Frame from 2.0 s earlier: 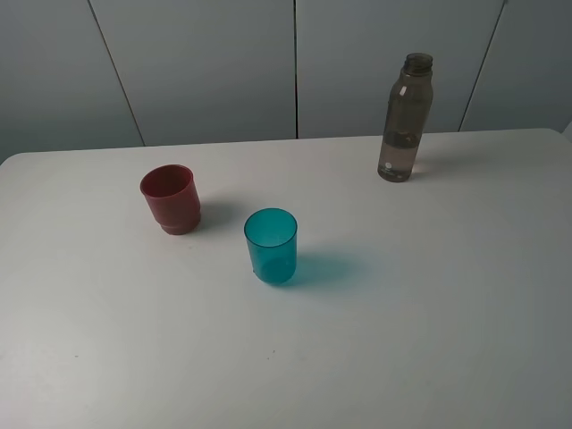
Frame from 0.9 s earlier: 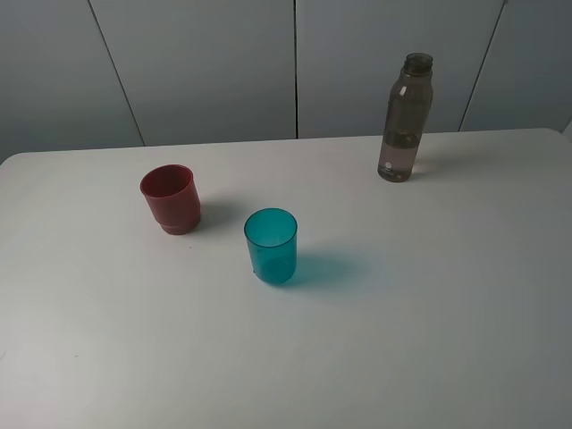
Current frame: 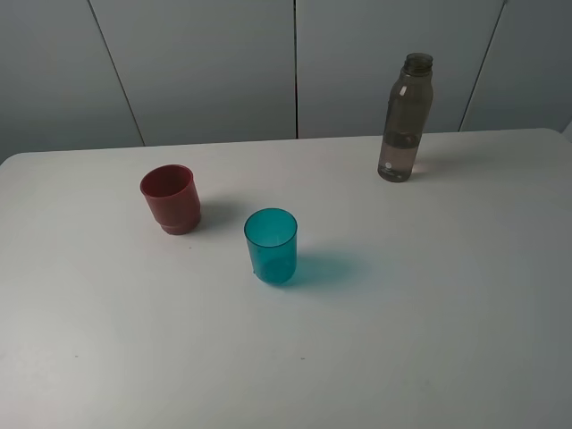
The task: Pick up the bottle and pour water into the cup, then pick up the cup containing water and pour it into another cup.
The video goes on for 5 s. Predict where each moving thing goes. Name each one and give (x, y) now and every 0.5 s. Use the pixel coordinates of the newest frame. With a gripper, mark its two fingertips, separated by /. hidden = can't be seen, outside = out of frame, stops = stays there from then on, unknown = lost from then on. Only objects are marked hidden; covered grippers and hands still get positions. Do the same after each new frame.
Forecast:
black robot gripper: outside outside (542, 98)/(544, 83) (438, 134)/(448, 114) (398, 176)/(425, 160) (382, 166)/(424, 154) (377, 156)/(420, 145) (371, 146)/(416, 137) (370, 140)/(415, 132) (371, 136)/(417, 129) (372, 132)/(418, 126)

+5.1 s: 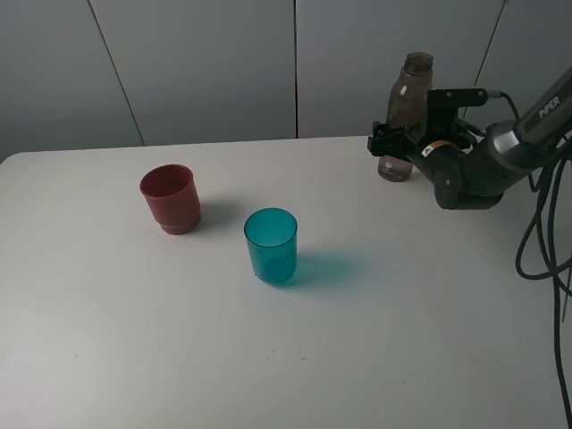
smoky transparent bottle: (406, 119) (406, 119) (406, 119) (412, 115) (418, 111) (376, 122) (353, 142) (347, 154) (347, 162) stops
black robot gripper: (373, 131)/(418, 126) (369, 129)/(417, 123) (373, 128)/(419, 123) (379, 127)/(426, 121) (385, 125)/(432, 118) (346, 142)/(393, 124) (333, 162)/(367, 130) (338, 177)/(360, 133) (348, 190)/(358, 135) (353, 193)/(354, 135) (356, 188)/(347, 133)

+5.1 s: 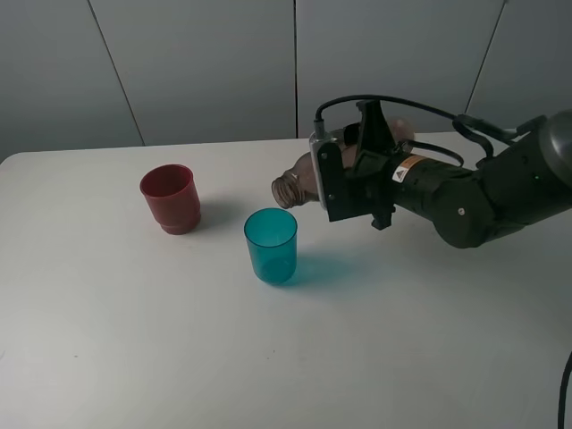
smoky transparent bottle: (345, 161) (345, 161) (341, 150) (343, 149) (345, 148) (348, 147) (346, 144) (339, 142) (331, 146) (324, 151) (334, 140)
black robot gripper: (357, 188)/(346, 133) (357, 187)/(342, 133) (352, 176)/(334, 123) (355, 175)/(333, 123) (357, 173)/(333, 122) (361, 170)/(334, 121) (361, 166)/(328, 120) (356, 161)/(317, 119) (347, 166)/(315, 121) (336, 175)/(317, 123) (327, 166)/(346, 120)

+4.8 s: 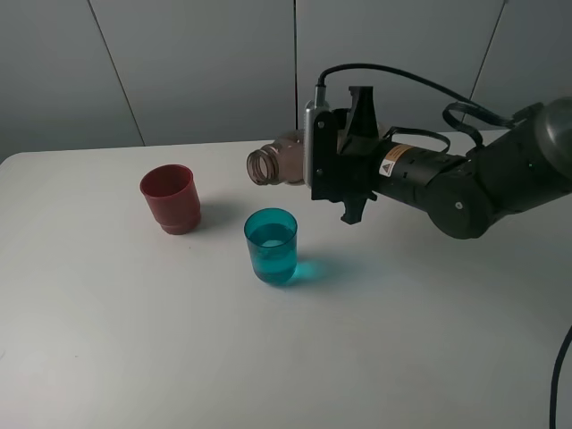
smoky transparent bottle: (320, 154) (370, 119) (407, 106) (408, 110) (408, 116) (407, 117) (412, 122) stops
black robot gripper: (326, 181)/(328, 124) (346, 139)/(386, 114) (377, 121)/(422, 111) (379, 121)/(422, 115) (379, 126)/(422, 121) (378, 126)/(422, 121) (375, 135)/(423, 128) (383, 147)/(430, 139) (391, 159)/(437, 149) (364, 229)/(411, 188) (333, 251)/(370, 202)

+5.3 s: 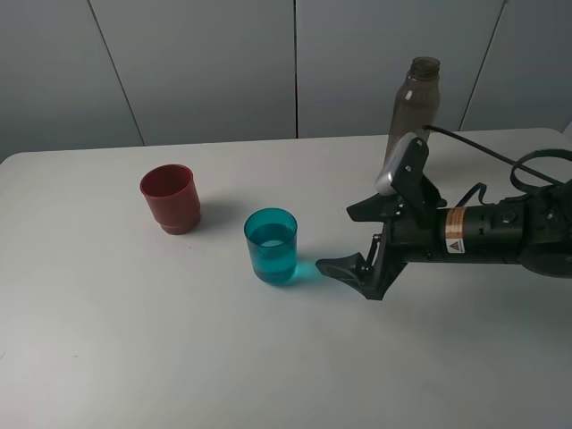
teal transparent cup: (271, 246) (271, 246) (271, 246) (271, 246) (271, 246) (271, 246) (271, 246) (271, 246) (270, 247) (270, 243) (269, 223)
black robot gripper: (316, 264)/(347, 210) (284, 269)/(312, 215) (274, 266)/(302, 212) (266, 265)/(293, 210) (254, 267)/(281, 211) (245, 268)/(274, 212) (238, 268)/(268, 213) (232, 266)/(263, 212) (233, 262)/(263, 213) (236, 252)/(264, 210) (236, 231)/(264, 191)

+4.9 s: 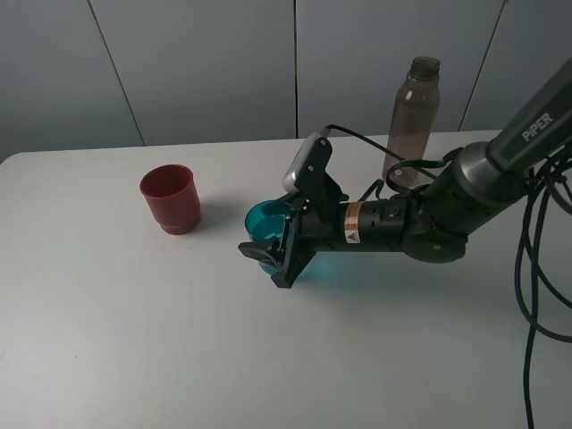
teal transparent cup: (271, 237) (263, 179) (251, 134) (238, 110) (218, 108) (206, 108) (204, 109) (195, 112) (192, 111) stops
black robot gripper: (239, 247)/(266, 205) (226, 181)/(256, 147) (214, 131)/(248, 103) (202, 105)/(237, 81) (184, 108)/(216, 84) (174, 112)/(204, 85) (175, 119)/(200, 88) (173, 128)/(188, 87) (176, 134)/(182, 86) (178, 136)/(177, 85) (181, 138)/(173, 86)

